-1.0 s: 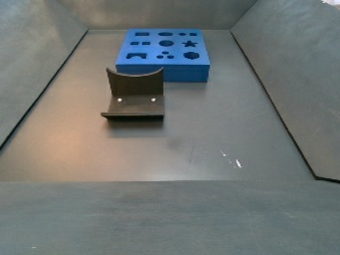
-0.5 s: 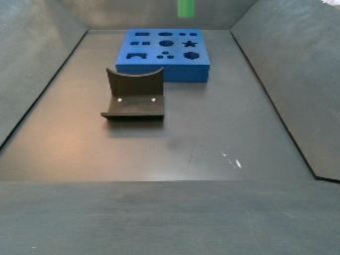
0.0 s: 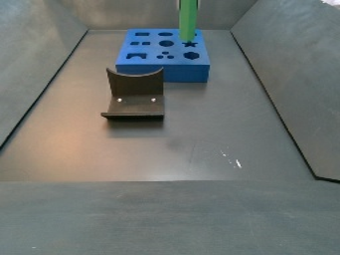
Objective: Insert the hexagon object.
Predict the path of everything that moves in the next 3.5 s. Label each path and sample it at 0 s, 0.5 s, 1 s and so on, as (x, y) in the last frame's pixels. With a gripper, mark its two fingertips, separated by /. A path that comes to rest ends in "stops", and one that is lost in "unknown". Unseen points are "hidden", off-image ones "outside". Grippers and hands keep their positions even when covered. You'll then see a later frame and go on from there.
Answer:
green hexagonal peg: (188, 19) (192, 30) (195, 35) (194, 35) (193, 35) (194, 35) (195, 39) (195, 50)
robot gripper: (179, 10)/(198, 10) (184, 24)/(202, 24) (187, 29)/(205, 30) (186, 30)/(205, 30) (185, 30)/(204, 30) (186, 30)/(204, 31) (187, 37)/(205, 37) (186, 51)/(205, 51)

